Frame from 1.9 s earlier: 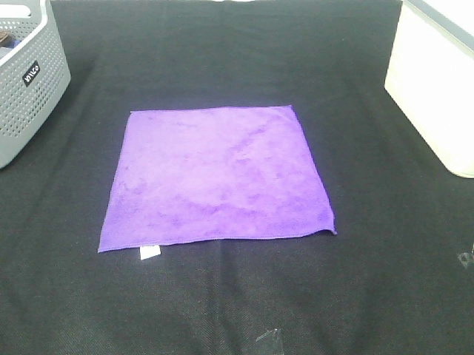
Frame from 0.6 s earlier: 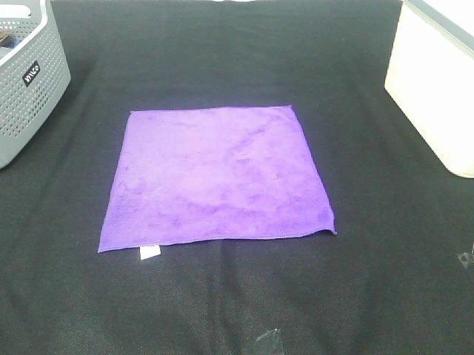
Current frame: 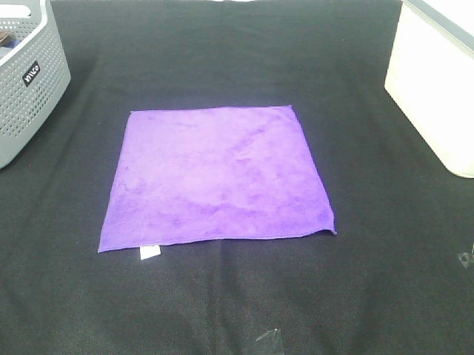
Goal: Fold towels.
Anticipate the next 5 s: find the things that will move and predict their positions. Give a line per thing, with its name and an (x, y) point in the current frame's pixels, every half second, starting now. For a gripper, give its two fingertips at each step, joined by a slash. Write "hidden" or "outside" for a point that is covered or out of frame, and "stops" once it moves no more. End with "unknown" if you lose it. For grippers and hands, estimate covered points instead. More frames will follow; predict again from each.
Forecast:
left gripper: outside outside outside outside outside outside (24, 189)/(0, 211) (40, 179)/(0, 205) (60, 177)/(5, 206) (86, 191)/(41, 219) (105, 199)/(63, 225)
right gripper: outside outside outside outside outside outside (328, 165)/(384, 187) (330, 126)/(376, 164) (355, 131)/(390, 165) (332, 179)/(372, 206) (326, 184)/(366, 211)

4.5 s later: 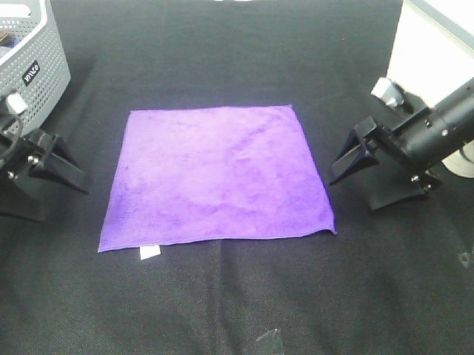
purple towel: (218, 176) (218, 176) (218, 176) (219, 176) (221, 175) (218, 175) (212, 177) (210, 159) (208, 147) (210, 142) (210, 140)
left gripper: (88, 192)/(43, 220) (107, 199)/(64, 225) (125, 206)/(86, 230) (140, 217)/(113, 233) (154, 230)/(144, 235) (140, 238)/(134, 242) (118, 231)/(111, 234) (129, 175)/(124, 178) (139, 138)/(134, 140) (145, 130)/(141, 131) (148, 123)/(143, 125)
right gripper: (330, 183)/(371, 209) (326, 184)/(365, 211) (322, 186)/(360, 213) (314, 199)/(342, 217) (303, 219)/(316, 223) (302, 219)/(312, 220) (302, 212)/(311, 212) (295, 153)/(304, 152) (285, 120)/(293, 121) (282, 115)/(289, 115) (282, 114)/(289, 114)

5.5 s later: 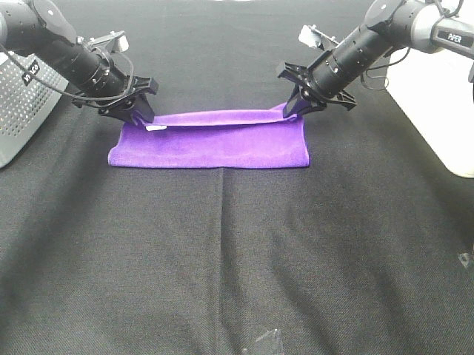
purple towel: (211, 141) (211, 143) (210, 143) (210, 143) (210, 143) (216, 143) (214, 143) (206, 143) (198, 142) (213, 145) (223, 139)
left gripper: (152, 120)/(141, 124) (145, 116)/(114, 118) (132, 123)/(96, 124) (128, 130)/(95, 137) (135, 135)/(103, 147) (165, 140)/(136, 144) (174, 138)/(152, 138) (170, 131)/(154, 133) (166, 125)/(157, 128) (205, 135)/(199, 138) (257, 115)/(237, 120)
right gripper: (284, 115)/(292, 116) (288, 111)/(313, 116) (295, 103)/(327, 108) (298, 96)/(331, 103) (298, 95)/(331, 102) (298, 95)/(331, 102) (300, 89)/(333, 95) (302, 78)/(336, 85) (305, 68)/(340, 75) (313, 26)/(351, 35) (315, 20)/(352, 29)

